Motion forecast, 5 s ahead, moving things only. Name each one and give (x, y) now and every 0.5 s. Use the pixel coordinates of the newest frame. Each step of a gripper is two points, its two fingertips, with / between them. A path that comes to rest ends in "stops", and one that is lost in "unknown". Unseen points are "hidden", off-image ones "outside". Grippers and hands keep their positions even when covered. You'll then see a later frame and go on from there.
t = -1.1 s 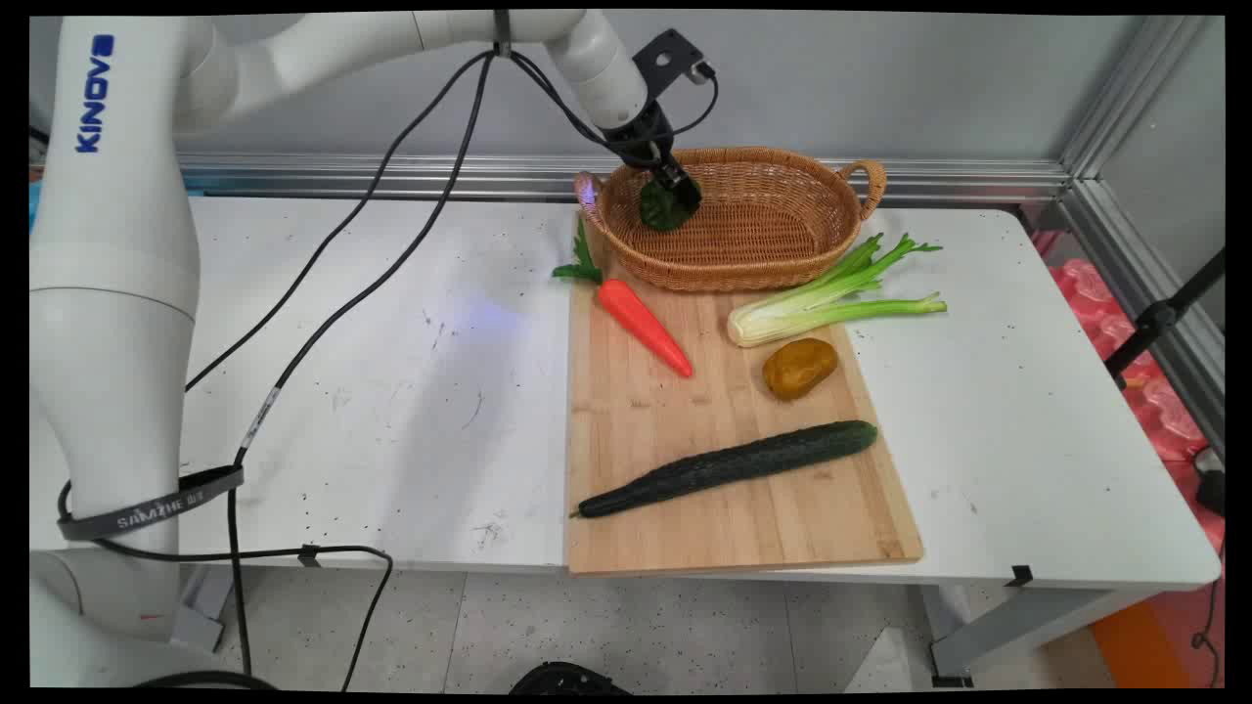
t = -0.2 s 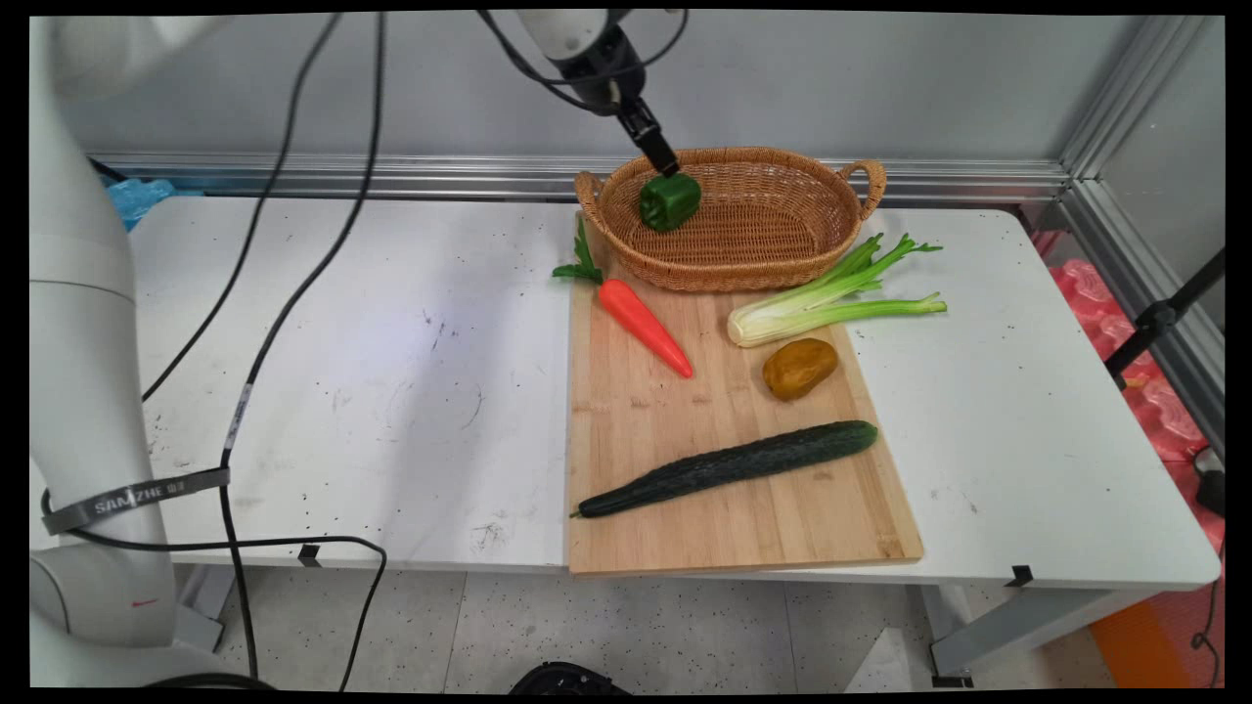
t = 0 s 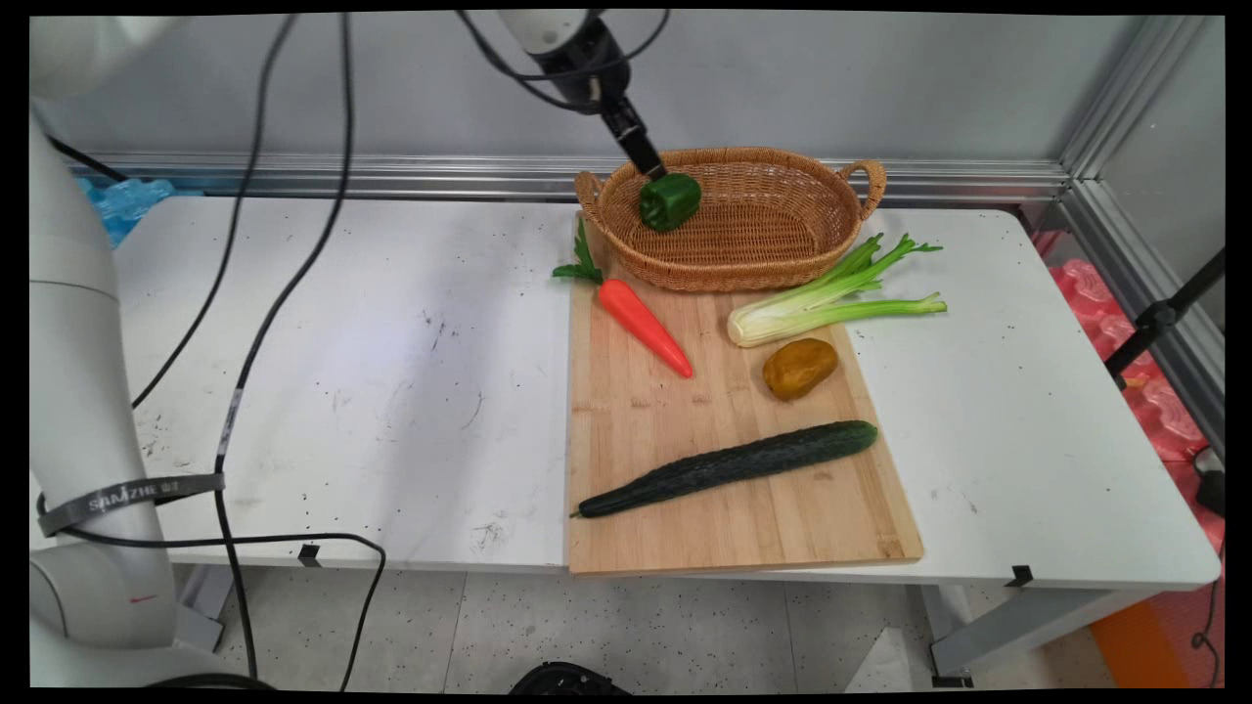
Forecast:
robot gripper: (657, 178)/(648, 160) (606, 209)/(598, 165) (572, 236)/(567, 174) (587, 265)/(580, 198) (628, 296)/(619, 228) (689, 321)/(671, 254) (742, 348)/(723, 284) (779, 373)/(761, 313) (806, 393)/(788, 334) (815, 399)/(797, 344) (809, 388)/(797, 351)

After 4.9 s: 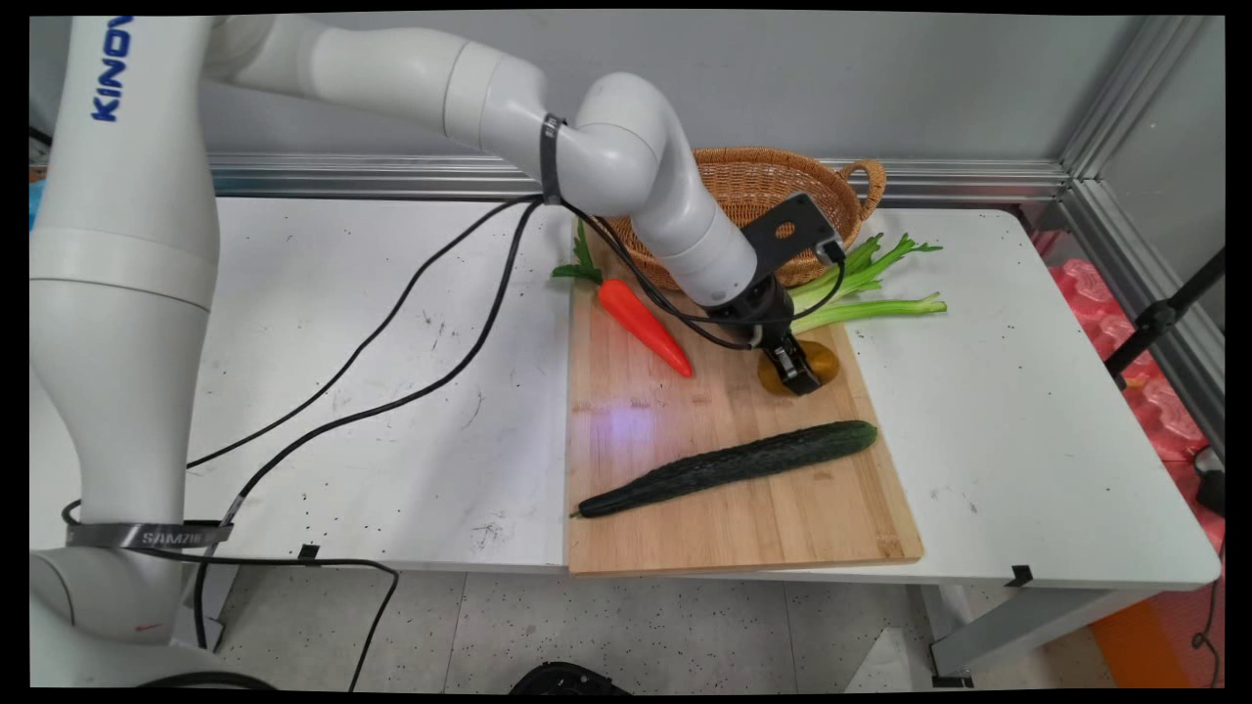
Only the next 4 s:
brown potato: (798, 368) (790, 337) (777, 292) (746, 216) (737, 163) (747, 144) (757, 156) (760, 176) (757, 194)
robot gripper: (810, 391)/(798, 354) (801, 363)/(790, 326) (788, 319)/(778, 282) (757, 244)/(748, 207) (748, 187)/(739, 154) (756, 167)/(747, 135) (761, 177)/(754, 146) (762, 195)/(756, 166) (757, 214)/(751, 184)

